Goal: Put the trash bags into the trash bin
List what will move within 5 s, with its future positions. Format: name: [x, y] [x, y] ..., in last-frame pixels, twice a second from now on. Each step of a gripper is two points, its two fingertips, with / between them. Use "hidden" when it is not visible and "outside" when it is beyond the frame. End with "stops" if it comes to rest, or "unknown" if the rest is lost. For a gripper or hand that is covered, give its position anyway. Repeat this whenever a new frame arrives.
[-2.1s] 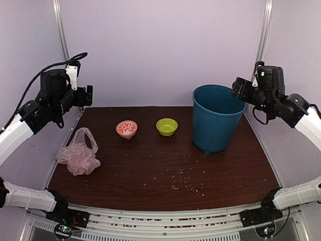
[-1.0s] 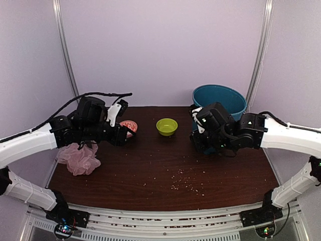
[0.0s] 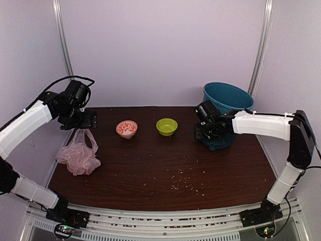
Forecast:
pink plastic bag: [79, 155] [80, 155] [90, 155] [125, 154] [163, 153] [165, 151] [160, 143] [158, 145] [159, 170] [159, 167] [158, 163]
robot's left gripper: [76, 125]/[96, 124] [68, 141]/[88, 139] [87, 157]/[102, 154] [138, 134]/[139, 134] [121, 155]/[128, 155] [133, 155]/[141, 153] [130, 151]/[138, 148] [112, 149]/[121, 147] [115, 160]/[124, 157] [128, 151]/[135, 147] [156, 135]/[159, 133]
robot's right gripper: [196, 133]/[207, 133] [189, 142]/[200, 142] [175, 150]/[186, 148] [175, 150]/[186, 148] [171, 149]/[187, 145] [166, 153]/[185, 147] [173, 166]/[179, 163] [166, 157]/[172, 149] [193, 163]/[210, 145] [162, 147]/[182, 135] [195, 119]/[213, 120]

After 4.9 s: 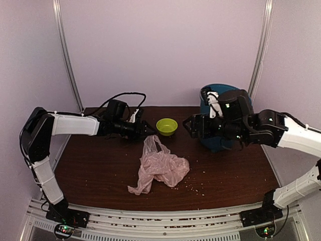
pink plastic bag: [160, 167] [153, 151] [151, 164] [149, 177] [145, 183] [144, 183] [145, 183] [147, 181] [153, 165] [153, 120] [149, 102]
robot's left gripper: [151, 137]/[156, 133] [155, 114]/[155, 114] [157, 119]/[157, 119] [169, 153]/[177, 160] [135, 143]/[149, 151] [112, 175]/[125, 183] [118, 187]/[129, 192] [117, 186]/[118, 187] [109, 173]/[109, 173] [125, 137]/[125, 137] [125, 101]/[125, 101]
robot's right gripper: [184, 123]/[203, 121] [195, 119]/[212, 121] [193, 120]/[210, 121] [191, 132]/[208, 132] [187, 168]/[203, 164] [175, 185]/[187, 179] [168, 188]/[177, 183] [176, 177]/[176, 177] [192, 129]/[192, 129] [177, 114]/[177, 114] [186, 85]/[186, 85]

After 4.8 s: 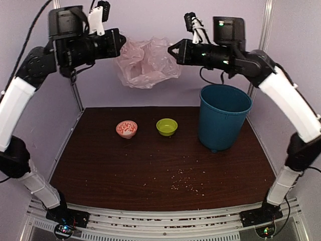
pink plastic bag: [148, 62] [150, 160] [152, 162] [151, 96] [149, 29] [153, 104] [156, 166] [127, 88] [138, 119] [153, 150] [142, 132]
robot's left gripper: [126, 42]/[126, 42] [129, 181]/[129, 181] [120, 145]/[120, 145] [121, 126]/[121, 126] [104, 78]/[104, 78] [121, 143]/[121, 143] [118, 145]/[118, 145] [108, 48]/[108, 48] [112, 151]/[112, 151] [105, 129]/[105, 129] [109, 83]/[109, 83]
robot's right gripper: [169, 51]/[169, 51] [188, 179]/[188, 179] [167, 124]/[167, 124] [157, 109]/[157, 109] [191, 53]/[191, 53] [175, 142]/[175, 142] [171, 129]/[171, 129] [150, 58]/[150, 58] [169, 151]/[169, 151] [191, 117]/[192, 116] [184, 88]/[184, 88]

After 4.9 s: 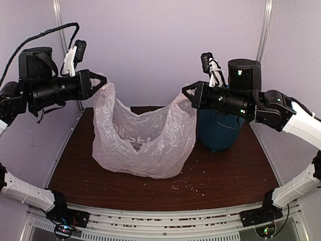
pink plastic bag: [143, 137] [135, 100] [130, 62] [148, 125] [147, 163] [140, 116] [137, 82] [143, 139] [147, 162] [147, 166] [148, 168]
robot's left gripper: [107, 81]/[107, 81] [112, 113]/[112, 113] [89, 12]/[89, 12] [125, 177]/[125, 177] [117, 119]/[117, 119] [121, 103]/[121, 103] [76, 26]/[76, 26] [116, 144]/[116, 144] [107, 126]/[107, 126] [109, 124]/[109, 124] [110, 124]/[110, 124]
robot's right gripper: [184, 90]/[184, 90] [173, 120]/[173, 120] [184, 28]/[184, 28] [184, 174]/[184, 174] [186, 115]/[186, 115] [169, 101]/[169, 101] [206, 27]/[207, 27] [183, 148]/[184, 148] [171, 132]/[184, 123] [199, 77]/[214, 79] [198, 92]/[211, 93]

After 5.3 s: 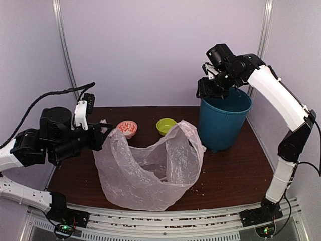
pink plastic bag: [148, 169] [149, 171] [149, 172] [149, 172] [148, 169] [147, 164] [136, 163] [119, 164] [119, 154] [107, 141] [92, 134]
teal trash bin: [224, 116] [224, 116] [224, 116] [222, 119] [218, 125] [206, 129] [186, 134] [180, 138] stops
robot's left gripper: [111, 126]/[111, 126] [112, 128]/[112, 128] [113, 128]/[113, 128] [112, 128]/[112, 128] [111, 125]/[111, 125] [109, 117]/[109, 117] [94, 111]/[94, 111] [94, 111]/[94, 111] [84, 94]/[84, 94] [81, 82]/[81, 82] [73, 80]/[73, 80]
robot's right gripper: [198, 96]/[211, 96] [200, 100]/[208, 100] [200, 104]/[207, 103] [200, 106]/[202, 106] [196, 114]/[197, 113] [183, 118]/[184, 118] [159, 130]/[161, 130] [153, 134]/[157, 133] [151, 117]/[162, 116] [141, 145]/[152, 138] [143, 148]/[154, 141]

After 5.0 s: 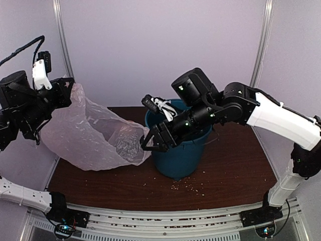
pink plastic bag: [91, 134] [83, 133] [73, 135] [65, 140] [61, 138] [60, 133] [59, 132] [63, 132] [69, 136] [85, 121] [118, 65]
robot's left gripper: [72, 80]/[72, 80] [58, 76]/[58, 76] [41, 78]/[41, 78] [42, 83]/[42, 83] [41, 83]/[41, 83] [38, 80]/[38, 80] [48, 76]/[48, 76] [41, 71]/[41, 71] [45, 73]/[45, 73] [63, 70]/[63, 70] [92, 7]/[92, 7]
robot's right gripper: [143, 147]/[154, 140] [133, 126]/[146, 120] [123, 116]/[135, 112] [122, 110]/[135, 109] [118, 120]/[131, 119] [112, 114]/[126, 113] [115, 113]/[128, 111] [121, 103]/[136, 102] [125, 103]/[125, 103] [135, 66]/[135, 66] outside

